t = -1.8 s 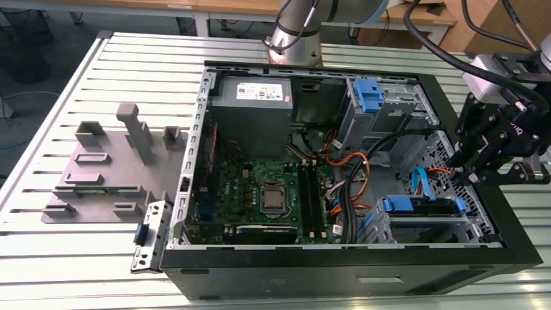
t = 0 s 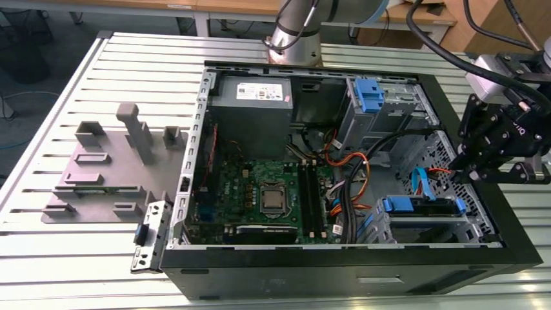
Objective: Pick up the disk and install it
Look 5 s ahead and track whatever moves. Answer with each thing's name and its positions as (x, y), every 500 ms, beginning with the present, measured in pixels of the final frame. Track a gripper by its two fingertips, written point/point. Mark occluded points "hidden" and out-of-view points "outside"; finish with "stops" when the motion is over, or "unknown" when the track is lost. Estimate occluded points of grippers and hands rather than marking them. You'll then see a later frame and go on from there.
black SATA power connector with orange wires: (453, 171) (452, 171) (452, 171) (451, 170) (450, 174) (448, 177) (447, 181) (448, 186) stops
black robot gripper: (448, 164)/(453, 178) (448, 164)/(452, 178) (448, 165)/(451, 177) (448, 167)/(450, 177) (447, 170)/(449, 180) (445, 174)/(448, 183) (444, 177)/(447, 186) (445, 182)/(448, 191) stops

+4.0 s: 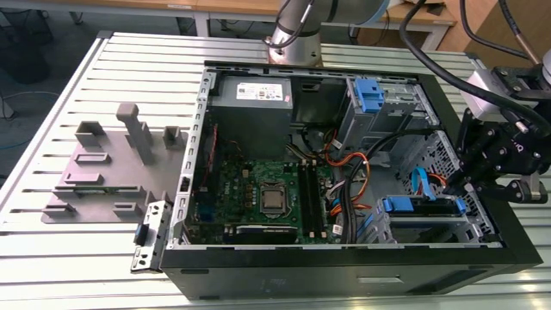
black SATA power connector with orange wires: (448, 187) (448, 186) (447, 187) (446, 190) (445, 194) (444, 197) (443, 198) stops
black robot gripper: (445, 183)/(448, 192) (445, 183)/(448, 191) (445, 184)/(447, 192) (443, 187)/(446, 195) (442, 190)/(445, 198) (441, 193)/(444, 202) (440, 195)/(443, 203) stops

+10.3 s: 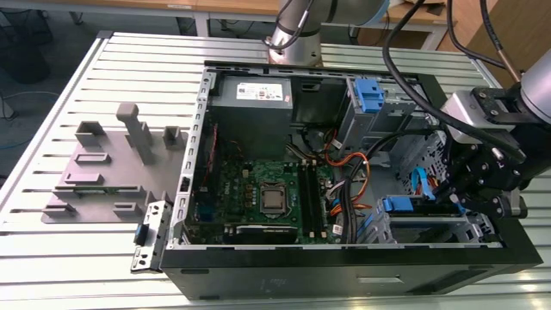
black robot gripper: (432, 194)/(436, 202) (432, 194)/(435, 203) (432, 195)/(435, 203) (432, 195)/(435, 203) (433, 193)/(435, 204) (433, 190)/(436, 206) (434, 188)/(437, 204) (438, 184)/(442, 200) stops

